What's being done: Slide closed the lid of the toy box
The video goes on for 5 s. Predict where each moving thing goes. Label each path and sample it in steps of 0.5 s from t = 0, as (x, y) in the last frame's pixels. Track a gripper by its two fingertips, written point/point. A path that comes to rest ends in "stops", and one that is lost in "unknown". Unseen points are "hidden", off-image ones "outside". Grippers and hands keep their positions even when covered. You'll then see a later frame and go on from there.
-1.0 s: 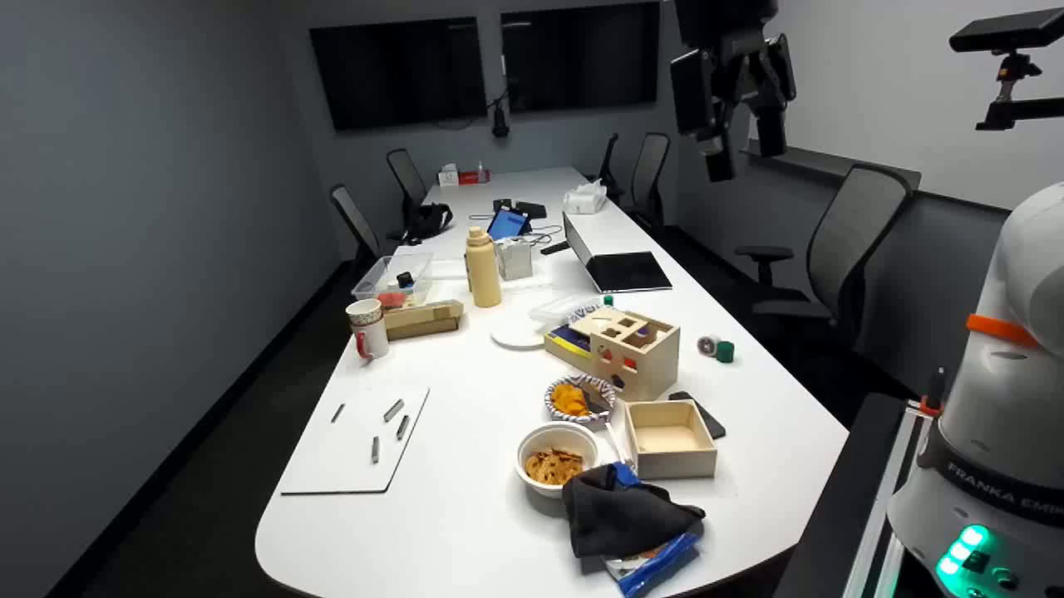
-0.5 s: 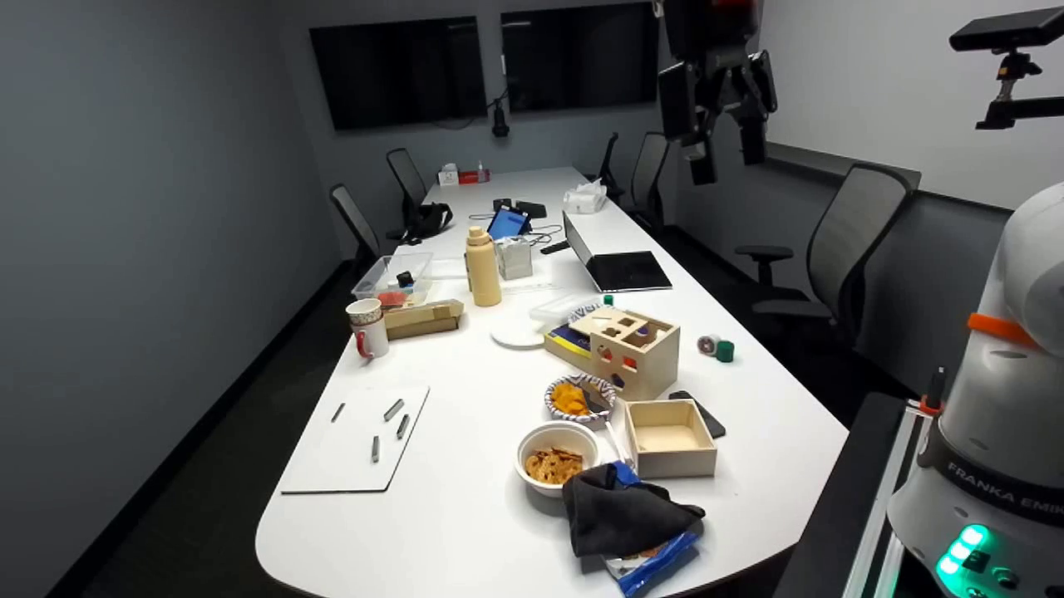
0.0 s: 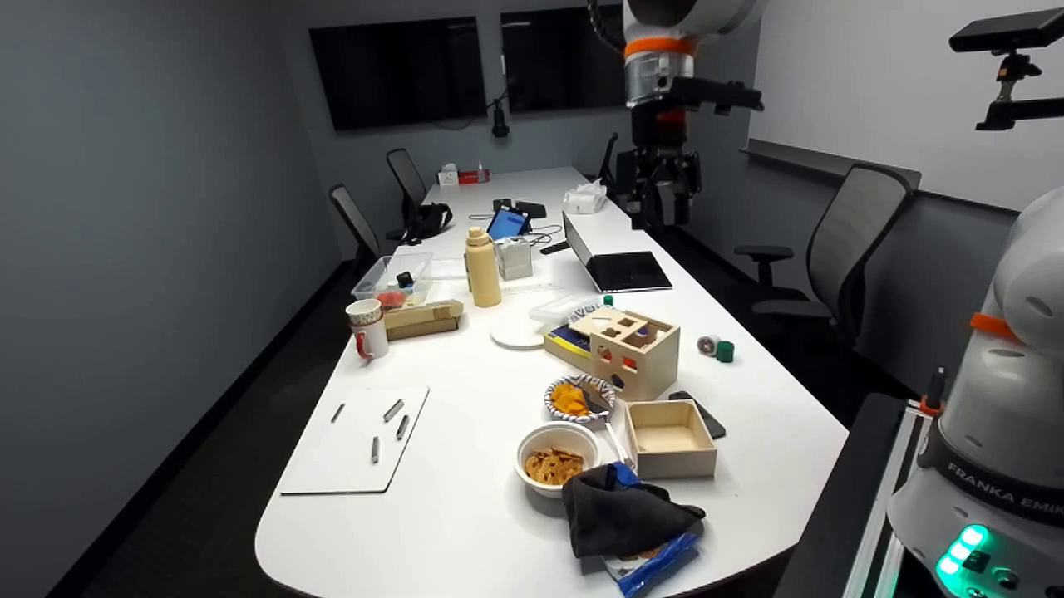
wooden lid with shape cutouts: (607, 324) (607, 324) (607, 324) (607, 324) (607, 324) (607, 324) (609, 324) (616, 326) (625, 327) (627, 328) (633, 330)
gripper: (681, 226)/(642, 231) (640, 276)/(605, 284) (617, 281)/(583, 290) (615, 285)/(583, 297) (612, 294)/(581, 307) (605, 304)/(575, 317) (603, 309)/(574, 324) (605, 308)/(577, 326) (615, 309)/(587, 327) (626, 306)/(598, 325) (637, 306)/(609, 326)

